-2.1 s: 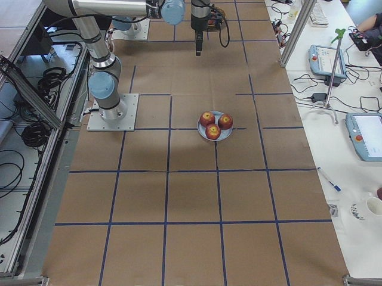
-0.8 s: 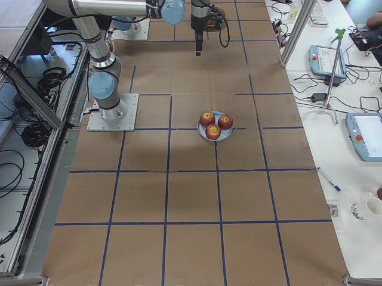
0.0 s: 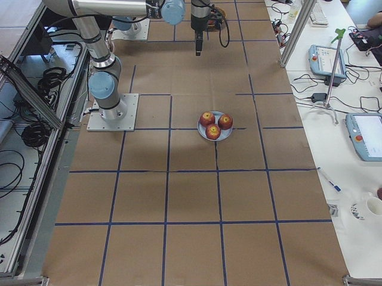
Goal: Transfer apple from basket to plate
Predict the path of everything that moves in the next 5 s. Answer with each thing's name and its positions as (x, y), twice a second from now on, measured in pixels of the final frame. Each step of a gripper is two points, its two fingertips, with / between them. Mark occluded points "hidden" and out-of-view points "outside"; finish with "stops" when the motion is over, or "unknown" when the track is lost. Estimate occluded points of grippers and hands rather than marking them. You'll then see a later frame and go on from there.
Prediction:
robot's left gripper: outside outside outside (208, 2)/(206, 9) (211, 10)/(209, 16) (211, 15)/(208, 21) (211, 19)/(209, 25) (211, 20)/(210, 24) (211, 20)/(210, 25) (207, 40)/(207, 45) (205, 53)/(205, 58)

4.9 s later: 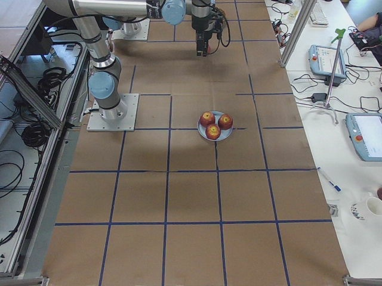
red-yellow apple: (205, 49) (207, 56) (208, 59) stops
robot's left gripper: (205, 51)/(205, 57) (208, 57)/(207, 62) (209, 61)/(208, 66) (209, 62)/(208, 68) (210, 56)/(209, 65) (209, 32)/(208, 41) (200, 2)/(199, 10) outside outside outside/(189, 2) outside/(189, 2)
robot's right gripper: (199, 44)/(199, 56) (199, 44)/(199, 56) (199, 44)/(199, 56) (199, 44)/(199, 56) (200, 44)/(200, 56) (203, 43)/(203, 55) (208, 42)/(208, 54) (214, 38)/(213, 49) (218, 39)/(216, 48) (215, 47)/(214, 56) (212, 55)/(211, 64)

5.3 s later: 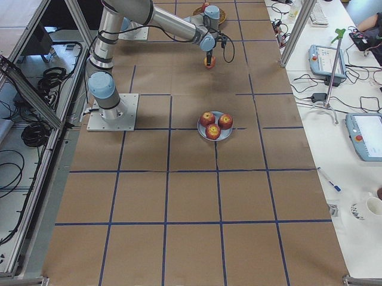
red-yellow apple: (209, 61) (211, 57) (213, 53) (215, 54) (215, 77) (215, 98) (212, 110) (213, 116) (215, 116) stops
robot's right gripper: (210, 57)/(209, 67) (210, 59)/(209, 67) (214, 56)/(213, 61) (216, 50)/(216, 56) (217, 69)/(218, 76) (214, 98)/(215, 106) (211, 110)/(212, 119) (212, 113)/(213, 121) (213, 112)/(215, 122) (216, 109)/(218, 123) (220, 90)/(222, 104)

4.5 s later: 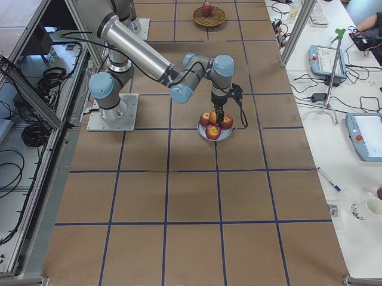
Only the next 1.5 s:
robot's right gripper: (216, 109)/(218, 123) (220, 92)/(222, 107) (211, 57)/(210, 70) (202, 43)/(201, 55)

